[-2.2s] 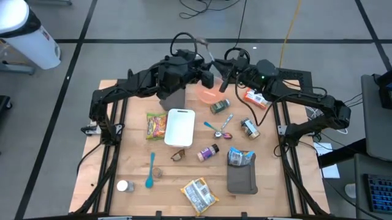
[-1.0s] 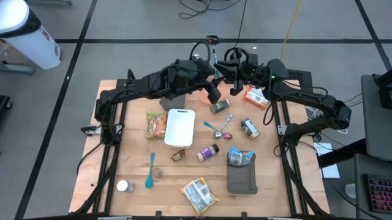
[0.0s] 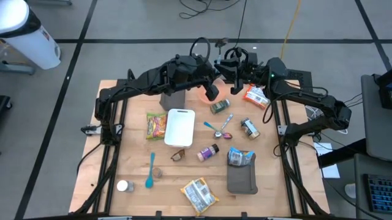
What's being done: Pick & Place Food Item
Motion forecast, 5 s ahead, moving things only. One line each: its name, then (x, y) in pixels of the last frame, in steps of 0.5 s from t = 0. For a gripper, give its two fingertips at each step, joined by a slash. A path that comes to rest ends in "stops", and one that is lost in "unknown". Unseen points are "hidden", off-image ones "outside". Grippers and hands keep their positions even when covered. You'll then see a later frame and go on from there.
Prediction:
metal spoon with light blue handle: (219, 56) (225, 57) (220, 61) (219, 65) (217, 69) (215, 71) (216, 70) (210, 66) (208, 64) (206, 62) (205, 60)
robot's left gripper: (221, 72)/(222, 74) (216, 72)/(217, 73) (212, 74)/(213, 75) (207, 82)/(208, 83) (204, 86)/(205, 88) (204, 86)/(205, 88) (204, 81)/(207, 88) (200, 68)/(204, 78) (197, 60)/(202, 70) (196, 58)/(201, 69) (198, 57)/(202, 66)
robot's right gripper: (215, 62)/(215, 59) (221, 59)/(220, 54) (231, 53)/(230, 47) (234, 53)/(232, 47) (233, 54)/(232, 50) (232, 54)/(232, 53) (232, 52)/(232, 52) (227, 47)/(227, 47) (222, 49)/(222, 49) stops

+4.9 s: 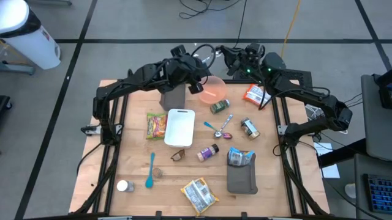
metal spoon with light blue handle: (205, 61) (205, 60) (204, 60) (204, 61) (203, 61) (198, 63) (175, 64) (174, 77) (172, 89) stops
robot's left gripper: (197, 57)/(202, 67) (199, 60)/(201, 64) (199, 60)/(201, 64) (199, 60)/(200, 62) (201, 63)/(202, 64) (197, 64)/(198, 66) (176, 65)/(177, 66) (178, 85)/(179, 85) (172, 91)/(173, 91) (172, 88)/(173, 88) (171, 93)/(172, 93)
robot's right gripper: (221, 47)/(221, 47) (221, 47)/(221, 47) (220, 49)/(220, 49) (220, 49)/(220, 49) (220, 49)/(220, 48) (227, 42)/(230, 39) (243, 43)/(246, 39) (242, 63)/(244, 59) (239, 71)/(241, 68) stops

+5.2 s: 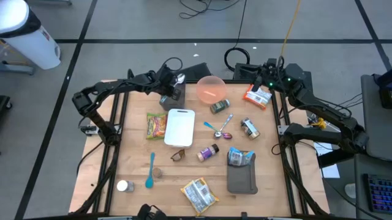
metal spoon with light blue handle: (173, 89) (174, 92) (175, 94) stops
robot's left gripper: (173, 91)/(174, 91) (174, 94)/(175, 94) (175, 97)/(175, 98) (174, 98)/(176, 99) (175, 98)/(176, 99) (175, 99)/(178, 101) (173, 91)/(179, 94) (158, 62)/(161, 66) (150, 82)/(153, 87) (161, 87)/(164, 91) (166, 87)/(170, 92)
robot's right gripper: (240, 69)/(241, 67) (240, 69)/(241, 67) (239, 69)/(241, 67) (239, 69)/(241, 68) (239, 69)/(241, 68) (239, 69)/(241, 68) (239, 70)/(240, 68) (236, 70)/(238, 69) (217, 82)/(218, 79) (208, 91)/(209, 88) (209, 95)/(209, 92)

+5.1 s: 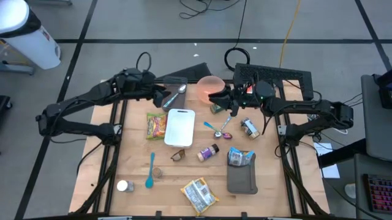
robot's left gripper: (167, 88)/(172, 92) (172, 91)/(176, 96) (175, 90)/(179, 94) (176, 88)/(180, 92) (176, 88)/(180, 92) (176, 88)/(180, 92) (176, 88)/(180, 92) (180, 79)/(184, 81) (180, 83)/(183, 86) (164, 115)/(165, 119) (152, 124)/(154, 129)
robot's right gripper: (209, 99)/(208, 96) (209, 110)/(208, 107) (209, 112)/(207, 109) (208, 107)/(207, 104) (208, 107)/(207, 104) (207, 110)/(206, 106) (207, 115)/(207, 111) (213, 112)/(214, 108) (214, 103)/(215, 99) (211, 106)/(213, 102) (210, 107)/(212, 104)

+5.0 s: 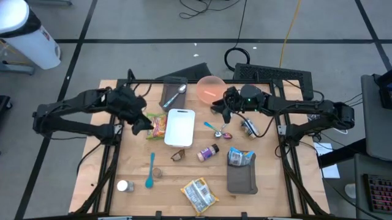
brown sunglasses: (178, 155) (178, 155) (178, 155) (178, 155) (178, 155) (178, 155) (181, 157) (175, 140) (173, 114) (172, 114) (174, 109)
robot's left gripper: (152, 124)/(154, 129) (166, 143)/(169, 149) (172, 147)/(177, 153) (173, 145)/(177, 152) (173, 150)/(177, 156) (172, 153)/(176, 158) (175, 162)/(175, 162) (171, 142)/(171, 142) (161, 114)/(161, 114) (165, 112)/(165, 112) (167, 106)/(167, 106)
robot's right gripper: (210, 107)/(212, 104) (211, 117)/(212, 114) (211, 128)/(211, 124) stops

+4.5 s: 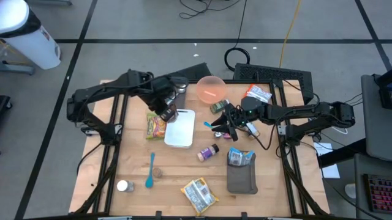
brown sunglasses: (172, 114) (174, 109) (175, 108) (177, 107) (180, 108) (186, 109) (188, 111) (190, 113) stops
robot's left gripper: (165, 112)/(165, 112) (167, 106)/(167, 106) (168, 103)/(168, 103) (170, 100)/(170, 100) (172, 104)/(172, 104) (179, 106)/(179, 106) (181, 106)/(181, 106) (183, 108)/(183, 108) (184, 110)/(184, 110) (184, 111)/(184, 111) (183, 109)/(183, 114)
robot's right gripper: (211, 130)/(211, 125) (212, 130)/(211, 126) (211, 123)/(212, 119) stops

